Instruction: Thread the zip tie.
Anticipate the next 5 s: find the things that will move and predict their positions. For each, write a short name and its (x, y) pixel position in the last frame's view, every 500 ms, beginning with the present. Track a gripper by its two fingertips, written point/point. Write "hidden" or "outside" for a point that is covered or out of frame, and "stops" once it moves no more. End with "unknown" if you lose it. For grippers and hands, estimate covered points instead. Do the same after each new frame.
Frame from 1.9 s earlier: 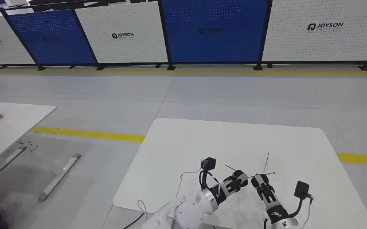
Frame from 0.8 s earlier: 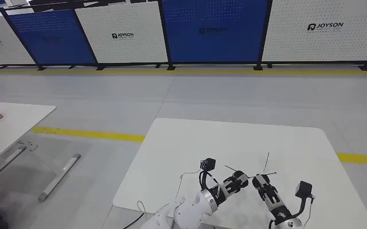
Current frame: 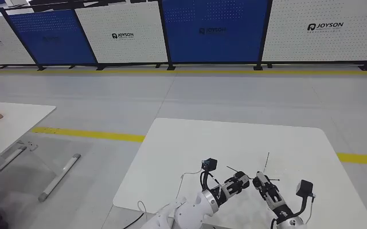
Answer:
black zip tie: (265, 179) (261, 181) (261, 179) (261, 179) (261, 179) (261, 179) (262, 179) (261, 180) (260, 180) (259, 179) (258, 172)
robot's left gripper: (249, 175)/(249, 175) (248, 173)/(248, 173) (247, 173)/(247, 173) (246, 171)/(246, 171) (250, 175)/(251, 175) (251, 176)/(251, 176) (243, 174)/(250, 173) (246, 174)/(251, 173) (247, 172)/(247, 172) (249, 174)/(250, 174) (243, 167)/(243, 167)
robot's right gripper: (257, 172)/(257, 176) (259, 174)/(259, 175) (258, 174)/(257, 177) (257, 176)/(257, 177) (257, 176)/(257, 177) (256, 177)/(256, 177) (258, 177)/(258, 177) (257, 178)/(257, 178) (256, 178)/(256, 178) (255, 178)/(255, 178) (258, 174)/(260, 184)

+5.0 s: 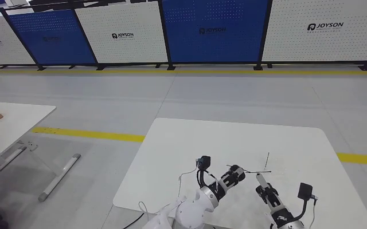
black zip tie: (239, 168) (235, 163) (233, 162) (232, 162) (234, 164) (236, 165) (238, 166) (240, 168) (241, 167) (242, 169) (243, 171)
black zip tie: (258, 172) (255, 164) (254, 164) (253, 164) (255, 165) (257, 166) (259, 168) (261, 170) (263, 169) (264, 171) (264, 173)
robot's left gripper: (243, 167)/(243, 167) (239, 161)/(239, 161) (238, 162)/(238, 162) (236, 160)/(236, 160) (239, 162)/(239, 162) (242, 165)/(242, 164) (244, 167)/(244, 167) (245, 167)/(245, 167) (246, 166)/(246, 166) (247, 168)/(247, 168) (249, 170)/(249, 170)
robot's right gripper: (258, 174)/(260, 184) (262, 176)/(264, 188) (262, 178)/(264, 186) (260, 183)/(268, 186) (252, 182)/(270, 181) (249, 182)/(270, 179) (246, 182)/(268, 180) (246, 178)/(269, 177) (245, 176)/(260, 174) (246, 175)/(256, 174) (248, 174)/(255, 173)

